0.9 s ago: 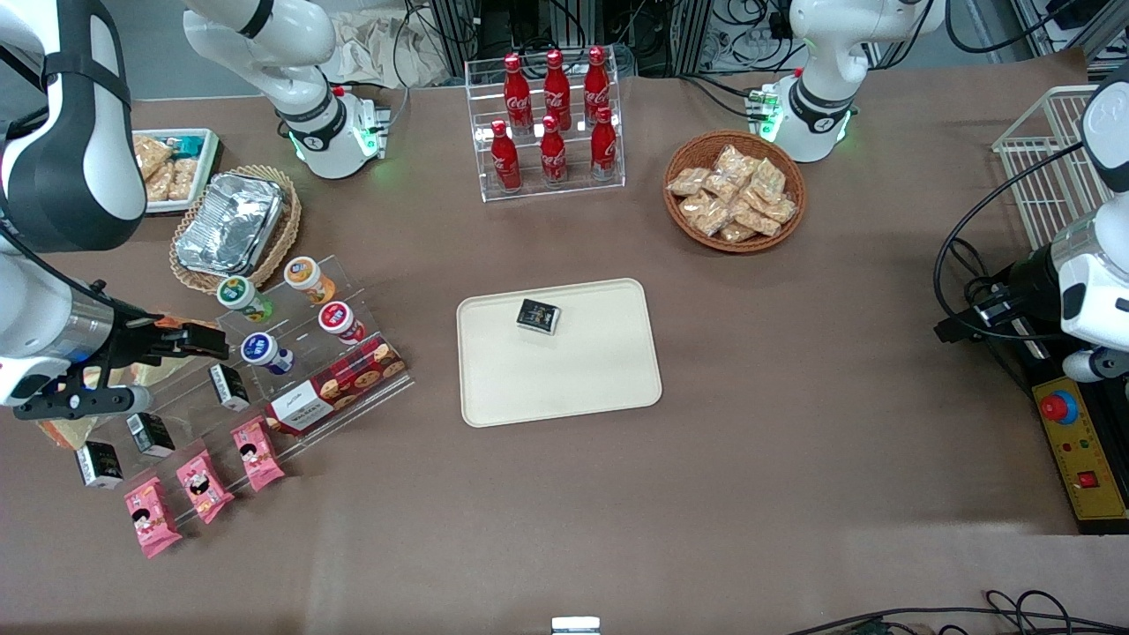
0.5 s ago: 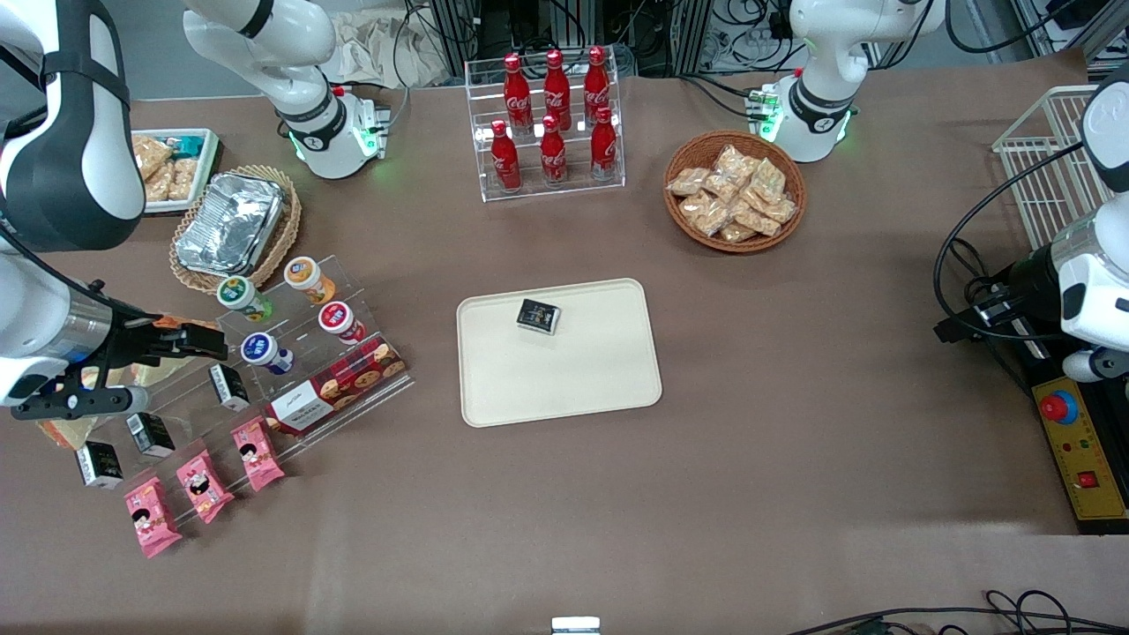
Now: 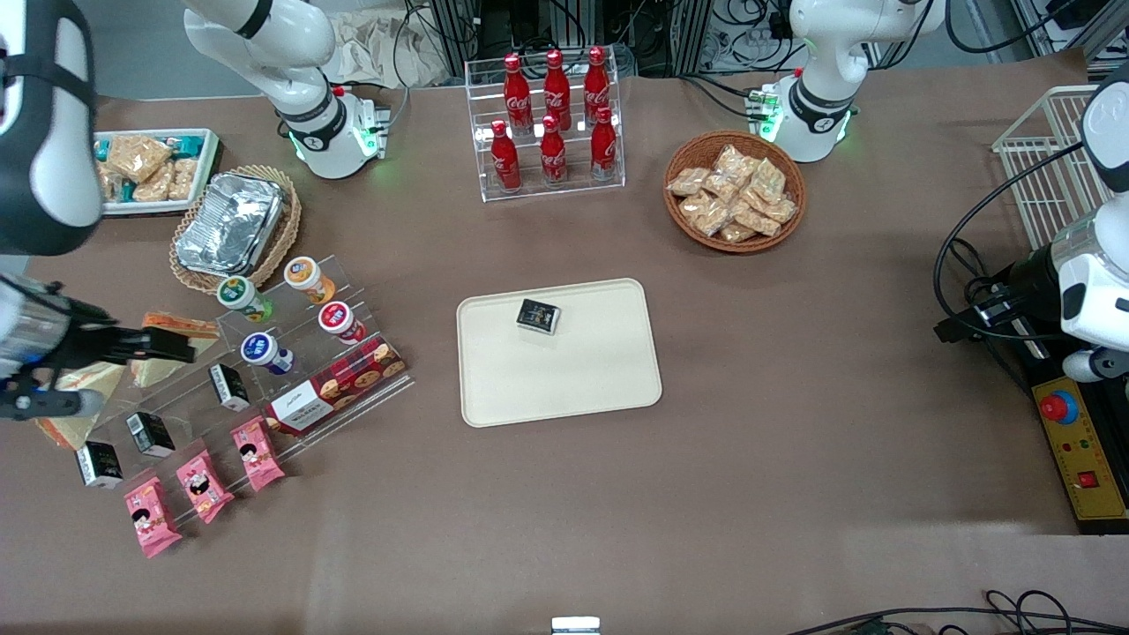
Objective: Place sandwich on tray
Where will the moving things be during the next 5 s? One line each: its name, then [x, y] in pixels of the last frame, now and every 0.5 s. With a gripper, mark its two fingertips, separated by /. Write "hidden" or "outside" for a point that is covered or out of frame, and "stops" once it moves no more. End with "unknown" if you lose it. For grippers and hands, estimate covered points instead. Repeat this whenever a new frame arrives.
wrapped triangular sandwich: [71, 402] [71, 402] [71, 402] [71, 402] [71, 402] [71, 402] [68, 405] [65, 409] [63, 413] [233, 404] [419, 383]
gripper: [131, 357]/[192, 356] [41, 344]/[100, 348] [20, 357]/[77, 363] [8, 371]/[64, 379] [6, 378]/[60, 388] [26, 392]/[78, 401] [42, 396]/[78, 402] [46, 398]/[58, 399] [43, 407]/[57, 406] [209, 394]/[219, 388] [388, 369]/[395, 361]

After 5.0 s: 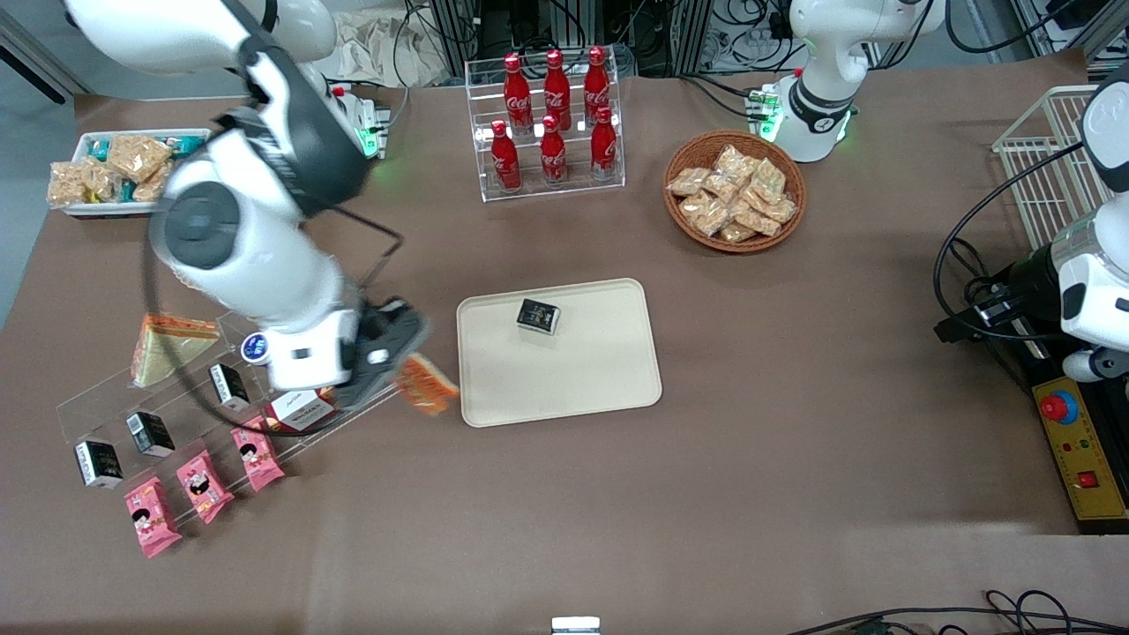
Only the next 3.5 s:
wrapped triangular sandwich: [422, 383] [484, 381] [546, 380] [558, 382] stops
gripper: [390, 369]/[398, 360] [507, 365]/[512, 357] [554, 376]/[555, 368] [555, 383]/[555, 375] [554, 395]/[555, 363] [500, 413]/[516, 362] [388, 383]/[436, 341] [211, 380]/[272, 357]

